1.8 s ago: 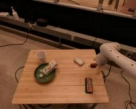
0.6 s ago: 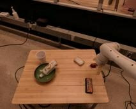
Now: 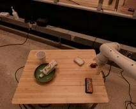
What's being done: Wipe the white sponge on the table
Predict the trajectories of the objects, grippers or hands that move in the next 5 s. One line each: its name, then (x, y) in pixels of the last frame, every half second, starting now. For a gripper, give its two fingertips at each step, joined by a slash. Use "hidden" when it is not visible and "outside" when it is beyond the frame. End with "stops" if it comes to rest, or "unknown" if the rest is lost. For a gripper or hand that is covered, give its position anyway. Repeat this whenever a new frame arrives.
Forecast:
robot's right gripper: (97, 74)/(94, 62) (97, 74)/(94, 62) (97, 74)/(94, 62) (93, 71)/(90, 59) (89, 68)/(85, 56) (86, 67)/(83, 57) (84, 68)/(81, 58) (83, 67)/(81, 58) (81, 65)/(81, 59) (87, 66)/(86, 60) (83, 63)/(82, 57)

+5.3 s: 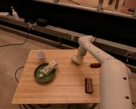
white sponge: (76, 60) (77, 65) (78, 71) (79, 72) (83, 67) (83, 63) (77, 61) (72, 63) (75, 69) (79, 73) (86, 69)
robot's right gripper: (80, 63)/(78, 57) (78, 68)/(75, 62) (80, 74)/(76, 67) (87, 77)/(84, 70) (91, 72)/(90, 65) (86, 66)/(85, 59) (81, 63)/(79, 57) (76, 66)/(73, 60) (78, 74)/(74, 67) (85, 76)/(82, 69) (91, 72)/(89, 65)

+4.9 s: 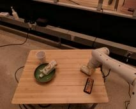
white sponge: (86, 70) (86, 63) (81, 59) (74, 62) (73, 68) (76, 68) (80, 66) (83, 64) (77, 62) (75, 64) (78, 69)
robot's right gripper: (90, 74)/(88, 67) (90, 67)/(88, 60) (84, 63)/(83, 56) (78, 65)/(76, 58) (78, 71)/(75, 64) (84, 75)/(80, 68) (90, 74)/(87, 66) (87, 67)/(85, 61) (82, 64)/(80, 58) (76, 67)/(73, 61) (79, 73)/(75, 66)

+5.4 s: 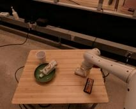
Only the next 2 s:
white sponge: (80, 72) (84, 66) (80, 61) (72, 63) (71, 68)
robot's right gripper: (86, 75)/(82, 68) (88, 69)/(86, 62) (84, 64)/(82, 58) (76, 66)/(74, 59) (76, 71)/(73, 64)

